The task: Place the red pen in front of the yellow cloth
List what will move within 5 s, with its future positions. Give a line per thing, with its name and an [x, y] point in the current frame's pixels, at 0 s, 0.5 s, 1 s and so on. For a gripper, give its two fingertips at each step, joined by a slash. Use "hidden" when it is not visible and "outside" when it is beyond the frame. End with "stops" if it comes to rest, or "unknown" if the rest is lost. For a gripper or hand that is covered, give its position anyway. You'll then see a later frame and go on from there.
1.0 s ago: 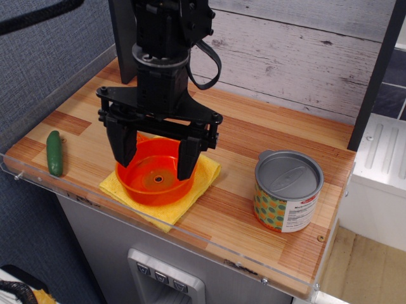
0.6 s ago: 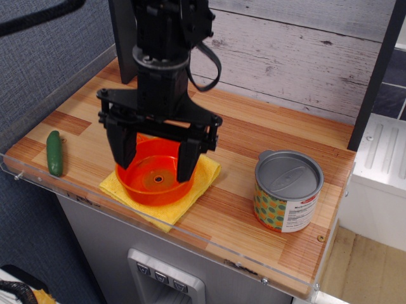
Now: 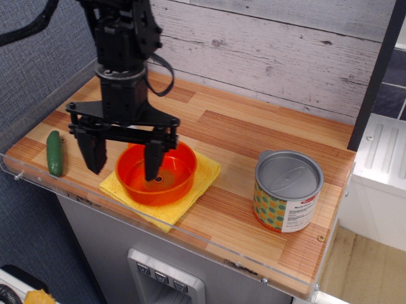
red pan with grey handle: [152, 164] [152, 164] [150, 165] [155, 149] [160, 133] [175, 117] [232, 103] [252, 122] stops
black robot gripper: [96, 173]/[150, 181] [95, 177]/[143, 184] [108, 185]/[132, 189] [117, 173]/[136, 173] [125, 160]/[141, 157] [144, 148]/[156, 141] [205, 133]/[215, 126] [227, 151]/[239, 143] [223, 156]/[243, 144] [201, 144]/[242, 132] [159, 126]/[211, 125]

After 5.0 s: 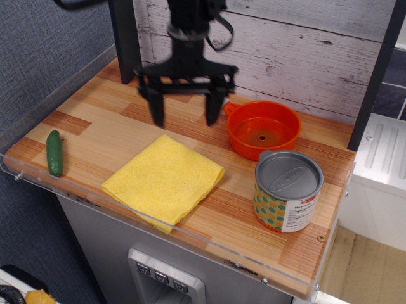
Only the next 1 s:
black robot gripper: [159, 126]/[211, 125] [124, 107]/[176, 108] [89, 87]/[140, 92]

